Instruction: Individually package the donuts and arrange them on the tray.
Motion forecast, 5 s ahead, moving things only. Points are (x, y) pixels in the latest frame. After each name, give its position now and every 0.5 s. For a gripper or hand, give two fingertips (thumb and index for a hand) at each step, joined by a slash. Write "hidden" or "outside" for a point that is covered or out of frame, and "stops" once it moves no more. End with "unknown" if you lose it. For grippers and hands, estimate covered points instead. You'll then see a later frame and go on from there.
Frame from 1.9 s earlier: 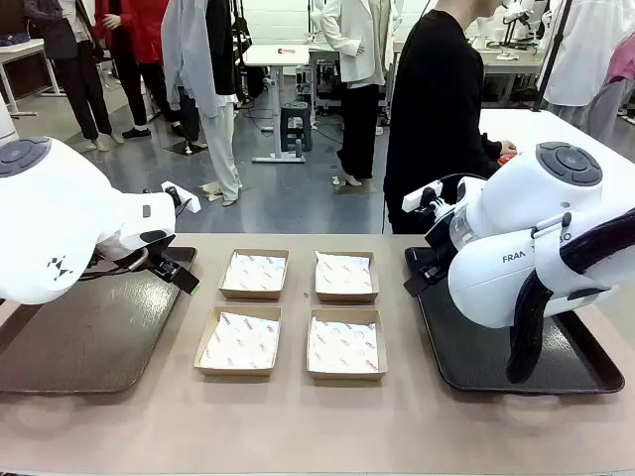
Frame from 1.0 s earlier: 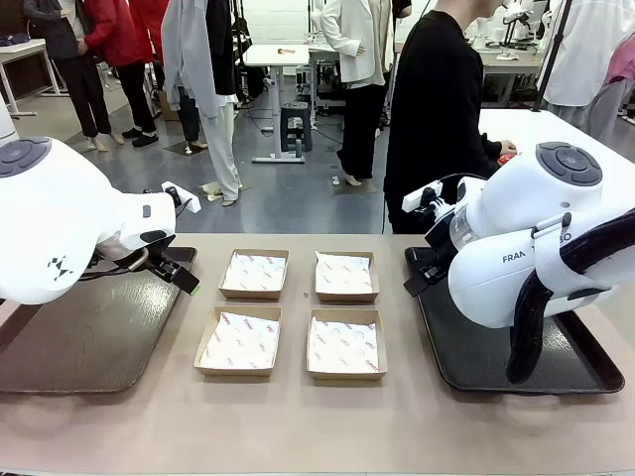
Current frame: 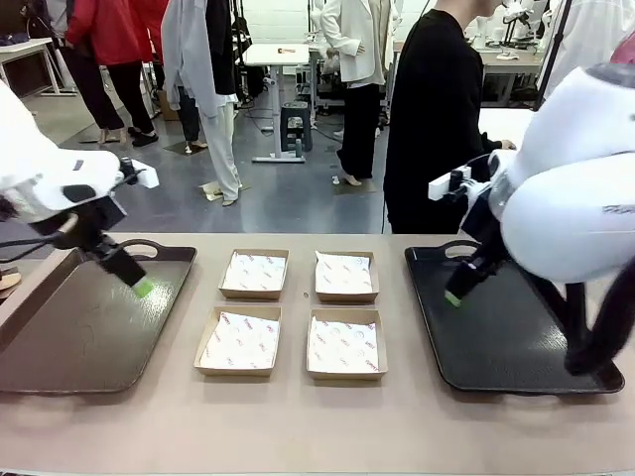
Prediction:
yellow sprinkled donut: hidden (522, 162) (505, 160) (488, 159) (446, 163) (368, 155) (314, 154) (296, 164) (277, 174) (264, 181) (263, 184)
red glazed donut: hidden (514, 150) (508, 149) (501, 149) (475, 157) (404, 155) (355, 158) (340, 168) (325, 177) (315, 184) (315, 187)
purple and white sprinkled donut: hidden hidden hidden (523, 166) (476, 173) (379, 166) (313, 168) (291, 180) (270, 192) (256, 201) (257, 205)
chocolate donut: hidden hidden hidden (536, 156) (504, 167) (416, 167) (356, 173) (339, 185) (321, 197) (312, 205) (312, 209)
small black serving tray: hidden (533, 159) (525, 161) (517, 163) (480, 172) (394, 168) (335, 171) (317, 183) (298, 195) (286, 203) (286, 206)
hand on the left: outside outside outside (494, 178)/(483, 184) (438, 178)/(427, 183) (344, 162)/(335, 170) (279, 157)/(271, 166) (255, 169)/(248, 177) (232, 181)/(225, 188) (217, 190)/(209, 196) (215, 193)/(207, 199)
hand on the right: (508, 150)/(517, 150) (514, 142)/(522, 142) (519, 143)/(526, 143) (525, 145)/(531, 144) (510, 157)/(519, 157) (439, 162)/(449, 165) (392, 170)/(402, 174) (380, 181)/(391, 186) (369, 193)/(380, 198) (361, 199)/(372, 203) (361, 203)/(372, 207)
robot's left gripper: (139, 295)/(111, 273) (100, 308)/(75, 285) (92, 245)/(86, 257) (27, 220)/(43, 265) (12, 232)/(20, 278) stops
robot's right gripper: (494, 273)/(459, 300) (529, 275)/(493, 304) (548, 265)/(525, 258) (596, 274)/(598, 228) (600, 302)/(604, 257) stops

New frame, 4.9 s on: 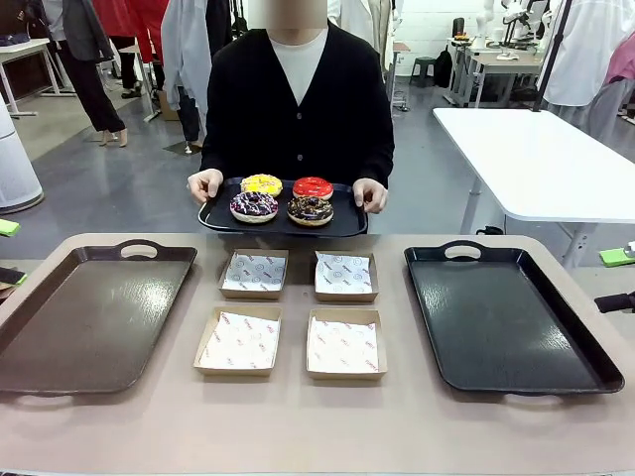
yellow sprinkled donut: (261, 185) (272, 180) (285, 175) (292, 172) (295, 169) (297, 166) stops
red glazed donut: (313, 188) (322, 182) (334, 177) (340, 174) (342, 170) stops
purple and white sprinkled donut: (254, 206) (267, 201) (280, 195) (289, 190) (293, 186) (294, 182) stops
chocolate donut: (310, 210) (322, 204) (334, 197) (341, 192) (344, 188) stops
small black serving tray: (284, 207) (296, 201) (309, 195) (317, 191) (319, 188) (321, 184) stops
hand on the left: (212, 194)/(204, 200) (225, 189)/(218, 196) (239, 184)/(232, 191) (248, 181)/(241, 187) (251, 179)/(245, 184) (254, 174)/(248, 181) stops
hand on the right: (359, 204)/(370, 208) (369, 196)/(380, 200) (380, 190)/(391, 194) (385, 187)/(396, 191) (387, 185)/(397, 188) stops
robot's left gripper: (15, 235)/(22, 280) (15, 235)/(22, 280) (24, 231)/(28, 275) (130, 185)/(104, 214) (208, 210)/(168, 221) (223, 241)/(184, 242) (236, 257)/(199, 257) (244, 263)/(207, 262) (244, 263)/(207, 263) (245, 267)/(207, 266) (240, 269)/(214, 267)

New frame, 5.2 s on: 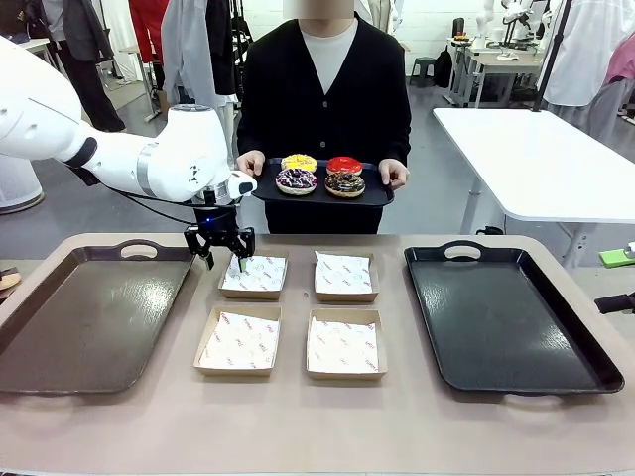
yellow sprinkled donut: (299, 165) (299, 164) (298, 163) (297, 163) (297, 163) (300, 167) (300, 173) (284, 170) (266, 183) (247, 209) (250, 211)
purple and white sprinkled donut: (297, 181) (296, 181) (295, 180) (294, 179) (294, 179) (297, 185) (300, 192) (301, 191) stops
chocolate donut: (345, 184) (345, 184) (344, 183) (343, 182) (343, 182) (346, 186) (347, 192) (349, 191) (351, 190) stops
small black serving tray: (321, 183) (321, 183) (321, 182) (321, 181) (321, 181) (324, 185) (326, 190) (328, 190) (329, 189) stops
paper-lined cardboard box: (254, 274) (252, 274) (249, 263) (244, 232) (240, 208) stops
hand on the left: (257, 174)/(251, 179) (257, 172)/(251, 179) (257, 171)/(251, 178) (256, 170)/(250, 177) (256, 167)/(248, 175) (266, 160)/(257, 169) (287, 180)/(315, 178) (265, 176)/(293, 175) (241, 193)/(256, 190) (218, 206)/(233, 218) (248, 164)/(262, 155)
robot's left gripper: (240, 269)/(214, 267) (234, 270)/(220, 269) (227, 269)/(227, 268) (222, 242)/(221, 242) (213, 193)/(213, 193) stops

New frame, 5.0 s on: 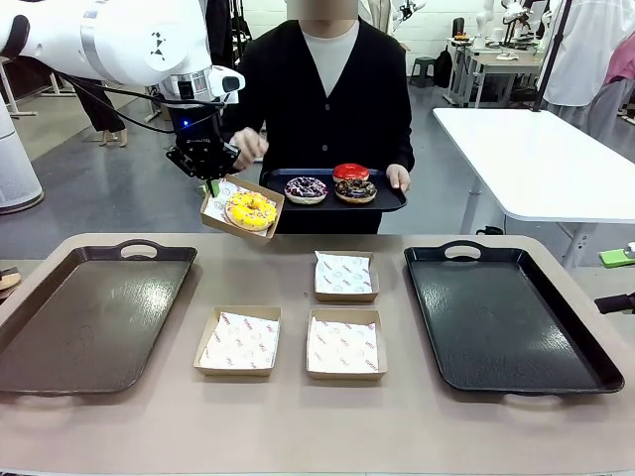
yellow sprinkled donut: (250, 211) (250, 211) (246, 212) (208, 221) (162, 232) (136, 241) (137, 245) (137, 249) (137, 254) (136, 258) (140, 262)
red glazed donut: (350, 175) (336, 176) (331, 176) (334, 173) (340, 169) (342, 166) (340, 165) (339, 164) stops
purple and white sprinkled donut: (306, 190) (290, 190) (284, 189) (288, 185) (295, 181) (298, 178) (296, 178) (294, 178) stops
chocolate donut: (355, 190) (339, 192) (334, 190) (338, 186) (344, 182) (346, 179) (344, 179) (342, 178) (341, 178) stops
small black serving tray: (333, 189) (315, 191) (310, 191) (313, 187) (318, 183) (321, 180) (319, 180) (318, 179) stops
paper-lined cardboard box: (242, 210) (242, 210) (237, 211) (198, 220) (150, 231) (122, 240) (123, 244) (124, 248) (123, 253) (122, 257) (127, 261)
hand on the left: (248, 164)/(262, 155) (249, 180)/(241, 184) (242, 181)/(234, 185) (247, 179)/(239, 184) (254, 176)/(247, 182) (257, 174)/(250, 181) (255, 174)/(249, 181) (253, 173)/(247, 181) stops
hand on the right: (395, 186)/(404, 189) (380, 188)/(389, 192) (374, 188)/(383, 192) (377, 183)/(386, 187) (382, 179)/(391, 182) (384, 176)/(393, 179) (383, 176)/(392, 179) outside outside outside outside
robot's left gripper: (214, 194)/(214, 194) (214, 194)/(214, 194) (211, 195)/(211, 195) (149, 188)/(148, 188) (98, 218)/(98, 218) (92, 234)/(92, 234) (95, 237)/(95, 237) (95, 237)/(95, 237) (97, 239)/(96, 239) (95, 246)/(94, 247) (100, 251)/(100, 251)
robot's right gripper: (601, 305)/(603, 261) (601, 305)/(603, 261) (594, 298)/(591, 256) (497, 202)/(468, 167) (438, 208)/(399, 191) (413, 239)/(372, 232) (411, 240)/(370, 234) (411, 240)/(370, 234) (407, 254)/(365, 251) (399, 268)/(357, 265) (396, 272)/(355, 269)

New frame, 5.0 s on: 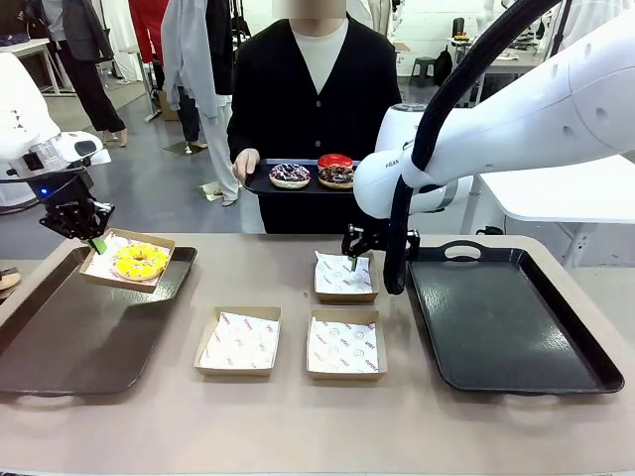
yellow sprinkled donut: (140, 262) (148, 272) (150, 272) (153, 272) (155, 272) stops
paper-lined cardboard box: (127, 261) (136, 271) (139, 271) (142, 271) (145, 271) (148, 272) stops
paper-lined cardboard box: (346, 277) (346, 277) (346, 277) (346, 277) (346, 277) (346, 277) (345, 277) (344, 278) (345, 271) (347, 254) (349, 238)
hand on the left: (249, 172)/(243, 180) (249, 172)/(243, 180) (249, 173)/(243, 181) (249, 173)/(243, 181) (249, 173)/(242, 181) (249, 174)/(242, 182) (249, 175)/(242, 182) (250, 174)/(243, 181) (261, 172)/(257, 178) (286, 168)/(290, 169) (311, 164)/(322, 160)
robot's left gripper: (100, 251)/(100, 251) (109, 260)/(109, 260) (113, 258)/(113, 258) (114, 258)/(114, 258) (118, 260)/(117, 260) (136, 257)/(109, 257) (141, 255)/(104, 254) (142, 252)/(102, 251) (145, 246)/(104, 248) (84, 210)/(52, 237) outside
robot's right gripper: (396, 272)/(355, 269) (393, 280)/(354, 277) (393, 279)/(354, 275) (393, 278)/(354, 274) (392, 278)/(353, 275) (374, 281)/(371, 281) (377, 281)/(367, 280) (372, 280)/(371, 280) (372, 277)/(371, 277) (378, 244)/(377, 244) (386, 236)/(385, 236)

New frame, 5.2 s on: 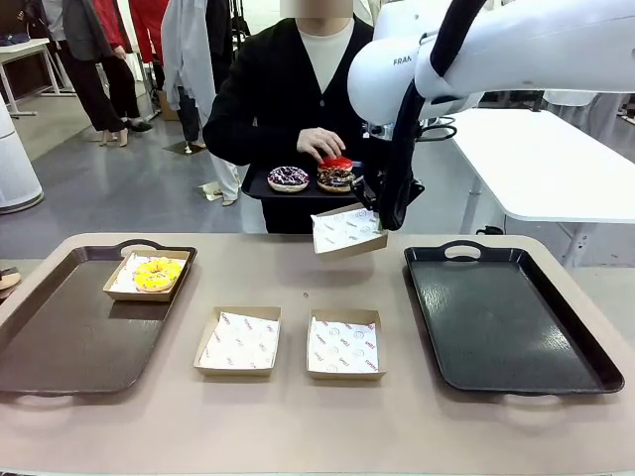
red glazed donut: (335, 166) (334, 167) (329, 162) (335, 213) (340, 229) (340, 229) (340, 229) (353, 222) (408, 216) (457, 232) (452, 247)
purple and white sprinkled donut: (288, 179) (287, 183) (288, 184) (289, 189) (289, 189) (283, 190) (272, 191) (272, 192) (279, 189) (287, 186) (289, 184)
chocolate donut: (336, 179) (335, 183) (337, 182) (337, 184) (336, 185) (332, 188) (322, 190) (322, 192) (330, 188) (337, 186) (338, 186)
small black serving tray: (313, 181) (313, 185) (313, 184) (316, 188) (315, 188) (308, 190) (298, 192) (298, 194) (305, 190) (314, 187) (316, 186)
paper-lined cardboard box: (349, 231) (345, 230) (345, 229) (345, 230) (345, 231) (345, 231) (345, 231) (358, 224) (413, 219) (465, 234) (459, 248)
hand on the left: (321, 163)/(335, 157) (325, 171)/(340, 172) (318, 174)/(332, 170) (316, 231)/(329, 231) (306, 217)/(317, 213) (253, 170)/(241, 181) (232, 183)/(225, 191) (232, 184)/(225, 192) (239, 181)/(232, 188) (246, 178)/(239, 185) (249, 177)/(242, 183)
hand on the right: outside outside outside outside outside outside (362, 184)/(370, 190) (364, 186)/(372, 191) (371, 184)/(380, 187) (379, 182)/(387, 187) (381, 182)/(389, 187)
robot's left gripper: outside outside outside outside outside outside outside outside (10, 198)/outside (119, 246)/(81, 266) (181, 279)/(133, 284)
robot's right gripper: (383, 228)/(382, 228) (378, 227)/(378, 227) (378, 226)/(378, 226) (378, 226)/(378, 226) (378, 226)/(378, 226) (378, 226)/(378, 226) (378, 226)/(378, 226) (379, 224)/(379, 224) (456, 202)/(456, 202) (505, 232)/(504, 232) (487, 248)/(486, 248)

